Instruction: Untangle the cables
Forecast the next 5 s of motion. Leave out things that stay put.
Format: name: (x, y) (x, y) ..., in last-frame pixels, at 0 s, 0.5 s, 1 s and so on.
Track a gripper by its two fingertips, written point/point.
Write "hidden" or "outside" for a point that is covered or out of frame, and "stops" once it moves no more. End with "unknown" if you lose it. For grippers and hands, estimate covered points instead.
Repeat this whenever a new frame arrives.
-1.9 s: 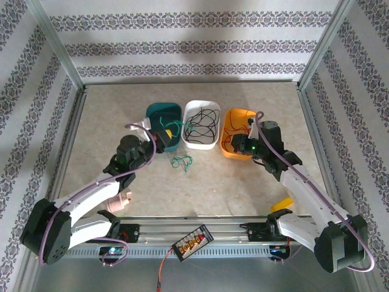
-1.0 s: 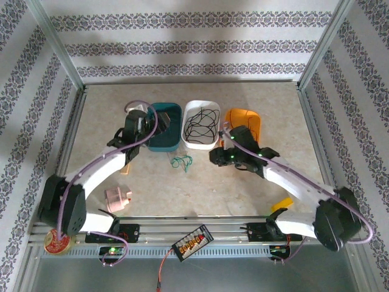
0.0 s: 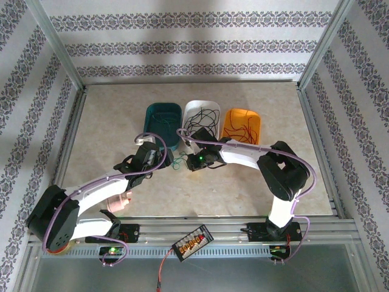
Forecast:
green cable: (181, 161) (191, 158) (194, 155) (194, 154) (196, 154) (202, 153) (208, 152) (203, 142) (193, 126) (194, 119) (203, 124)
robot's left gripper: (154, 157)/(169, 154) (174, 161)/(188, 162) (188, 158)/(188, 158) (178, 162)/(179, 163) (181, 162)/(182, 162) (176, 168)/(176, 168) (166, 161)/(166, 161) (154, 152)/(154, 152) (136, 153)/(136, 153) (144, 134)/(144, 134) (148, 129)/(155, 118)
robot's right gripper: (190, 166)/(190, 166) (198, 166)/(199, 166) (201, 161)/(201, 161) (221, 151)/(221, 151) (228, 147)/(228, 147) (241, 143)/(241, 143) (267, 139)/(267, 139) (265, 132)/(265, 132) (270, 121)/(270, 121) (255, 121)/(255, 121) (254, 124)/(255, 124)

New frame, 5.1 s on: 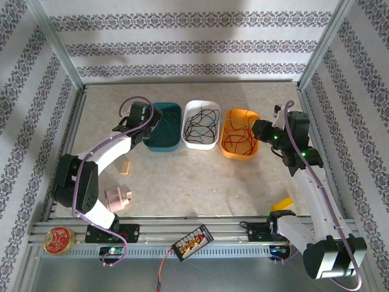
green cable: (205, 125) (204, 136) (199, 144) (201, 127) (199, 127) (199, 128) (192, 126) (191, 120) (163, 117) (160, 126) (160, 129)
robot's left gripper: (148, 128)/(157, 114) (173, 136)/(185, 128) (193, 143)/(201, 139) (178, 140)/(187, 136) (177, 139)/(185, 137) (183, 141)/(186, 140) (195, 141)/(197, 141) (192, 139)/(193, 139) (160, 128)/(161, 128) (157, 128)/(165, 122) (135, 126)/(152, 116)
robot's right gripper: (253, 124)/(253, 124) (236, 129)/(236, 129) (223, 131)/(224, 132) (233, 126)/(233, 127) (231, 127)/(231, 127) (229, 126)/(229, 127) (204, 138)/(204, 138) (198, 135)/(202, 137) (214, 128)/(220, 132) (217, 133)/(225, 137) (241, 129)/(249, 135)

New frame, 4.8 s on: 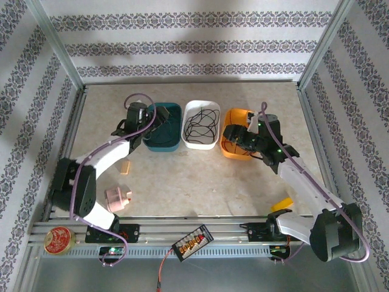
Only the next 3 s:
robot's left gripper: (154, 121)/(165, 112) (100, 155)/(120, 143) (94, 159)/(115, 151) (110, 139)/(131, 136) (109, 137)/(131, 135) stops
robot's right gripper: (223, 131)/(230, 136) (257, 134)/(277, 140) (257, 141)/(278, 144) (254, 134)/(275, 135) stops

